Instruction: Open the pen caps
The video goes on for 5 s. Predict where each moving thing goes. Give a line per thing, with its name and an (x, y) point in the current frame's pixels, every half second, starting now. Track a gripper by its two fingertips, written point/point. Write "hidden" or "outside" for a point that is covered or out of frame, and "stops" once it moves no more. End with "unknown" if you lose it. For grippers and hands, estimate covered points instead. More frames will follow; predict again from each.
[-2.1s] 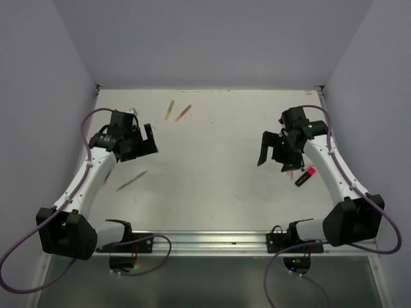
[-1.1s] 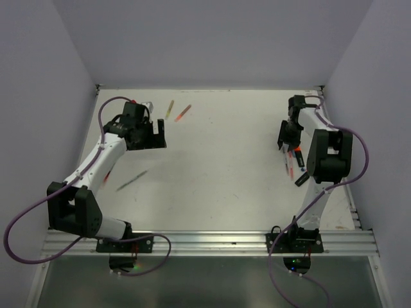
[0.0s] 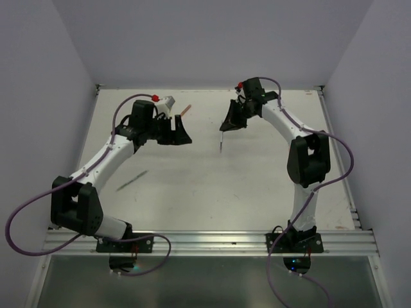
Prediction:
thin white and purple pen: (222, 137) (210, 134) (206, 131) (205, 131) (208, 128) (206, 124) (203, 120) (213, 99) (224, 122) (226, 133) (224, 134)
small clear pen cap: (221, 149) (208, 147) (203, 145) (201, 145) (204, 141) (202, 138) (198, 137) hidden hidden (200, 138) (200, 137)
robot's left gripper: (179, 141)/(191, 141) (195, 142)/(204, 143) (202, 144)/(207, 144) (204, 146)/(204, 146) (209, 141)/(209, 141) (206, 139)/(206, 139) (205, 136)/(205, 136) (207, 140)/(207, 140) (197, 131)/(197, 131) (203, 137)/(203, 137) (201, 137)/(201, 137)
robot's right gripper: (222, 130)/(222, 130) (208, 124)/(208, 124) (206, 123)/(206, 123) (205, 123)/(207, 124) (201, 129)/(203, 130) (200, 132)/(203, 134) (198, 128)/(199, 128) (207, 100)/(208, 101) (221, 130)/(222, 130) (225, 140)/(226, 140) (223, 141)/(224, 141)

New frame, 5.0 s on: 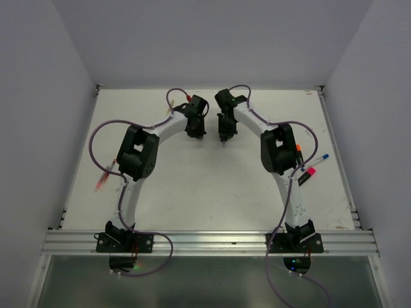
slim orange highlighter: hidden hidden hidden hidden (183, 113) (183, 113) (182, 112) (194, 117) (205, 122) stops
translucent orange cap: hidden hidden hidden hidden (179, 118) (178, 118) (178, 119) (190, 125) (200, 131) stops
robot's left gripper: (201, 137)/(201, 137) (200, 137)/(202, 137) (198, 137)/(206, 136) (181, 133)/(194, 131) (176, 101)/(186, 101) (176, 111)/(183, 112) (180, 116)/(180, 116) (192, 111)/(192, 111) (201, 131)/(201, 131) (202, 130)/(205, 130) (204, 133)/(204, 133)
robot's right gripper: (223, 141)/(224, 141) (221, 140)/(225, 141) (219, 140)/(226, 140) (220, 139)/(231, 139) (224, 134)/(235, 135) (224, 138)/(236, 138) (225, 138)/(236, 138) (213, 128)/(223, 130) (201, 121)/(207, 125) (203, 122)/(204, 123) (202, 122)/(203, 122)

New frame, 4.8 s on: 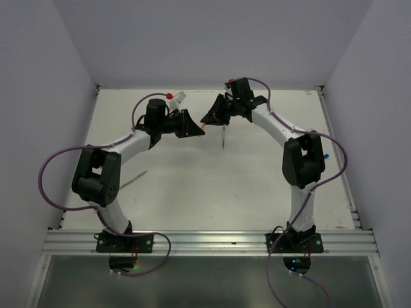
slim orange highlighter: (205, 121) (204, 116) (217, 108) (225, 141) (229, 165) stops
translucent orange cap: (202, 130) (201, 126) (207, 142) (203, 148) (199, 164) (200, 164) (200, 164) (201, 163) (194, 157) (186, 155) (183, 154)
robot's left gripper: (203, 133)/(204, 133) (204, 129)/(204, 129) (209, 142)/(209, 142) (205, 157)/(205, 157) (199, 164)/(199, 164) (200, 163)/(200, 163) (198, 162)/(201, 163) (197, 162)/(203, 163) (179, 153)/(193, 155) (156, 98)/(171, 97) (158, 114)/(172, 115)
robot's right gripper: (202, 122)/(203, 123) (201, 115)/(201, 116) (212, 100)/(212, 100) (220, 152)/(221, 152) (228, 166)/(230, 166) (228, 167)/(229, 167) (227, 167)/(229, 167) (220, 167)/(230, 167) (215, 158)/(234, 158) (218, 154)/(236, 154) (221, 156)/(239, 157)

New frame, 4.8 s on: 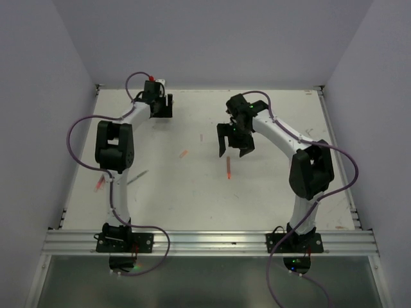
translucent orange cap: (184, 154) (182, 153) (182, 153) (182, 153) (187, 158) (205, 172) (224, 184) (245, 193) (265, 199) (284, 203) (302, 204)
slim yellow highlighter: (170, 110) (170, 110) (170, 110) (169, 127) (184, 146) (184, 151) (185, 158) (185, 159) (186, 161) stops
robot's left gripper: (157, 114)/(171, 114) (162, 108)/(172, 109) (166, 113)/(169, 113) (166, 130)/(166, 130) (183, 150)/(183, 150) (182, 156)/(182, 156) (183, 163)/(183, 163) (183, 164)/(183, 164) stops
robot's right gripper: (221, 156)/(239, 156) (221, 156)/(239, 156) (221, 155)/(239, 155) (219, 154)/(238, 154) (218, 152)/(237, 153) (215, 155)/(232, 157) (211, 175)/(222, 178) (225, 173)/(234, 175) (252, 196)/(264, 200) (257, 186)/(271, 191) (320, 185)/(320, 185)

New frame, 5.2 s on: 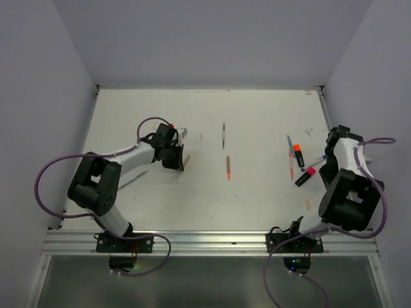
slim yellow highlighter: (185, 164) (185, 167) (186, 166) (185, 166) (185, 167) (183, 167) (181, 168) (181, 169) (181, 170) stops
robot's left gripper: (183, 169)/(183, 169) (183, 172)/(183, 172) (184, 172)/(184, 172) (184, 171)/(184, 171) (183, 172)/(183, 172) (180, 173)/(180, 173) (180, 173)/(180, 173) (179, 174)/(179, 174) (179, 174)/(179, 174) (180, 176)/(180, 176) (180, 178)/(180, 178)
robot's right gripper: (329, 189)/(329, 189) (325, 209)/(325, 209) (319, 200)/(319, 200) (333, 183)/(333, 183) (347, 182)/(347, 182) (352, 185)/(352, 185) (346, 188)/(346, 188) (338, 184)/(338, 184) (333, 180)/(341, 182) (327, 189)/(339, 191) (325, 189)/(337, 191)

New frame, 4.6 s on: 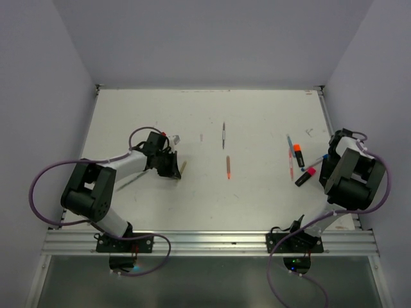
slim yellow highlighter: (181, 171) (181, 172) (181, 172) (179, 172) (178, 171) (178, 168) (177, 163) (175, 157) (175, 157) (175, 157) (180, 153)
robot's left gripper: (180, 177)/(180, 177) (180, 178)/(180, 178) (179, 178)/(179, 178) (177, 177)/(177, 177) (177, 177)/(177, 177) (177, 173)/(177, 173) (176, 169)/(176, 169) (175, 164)/(175, 164) (175, 163)/(175, 163) stops
robot's right gripper: (326, 189)/(339, 191) (326, 189)/(339, 190) (330, 191)/(340, 193) (331, 194)/(334, 194) (334, 178)/(336, 178) (278, 146)/(280, 145) (206, 150)/(207, 149) (198, 165)/(200, 165) (199, 167)/(201, 167) (198, 167)/(202, 167) (198, 162)/(217, 154)

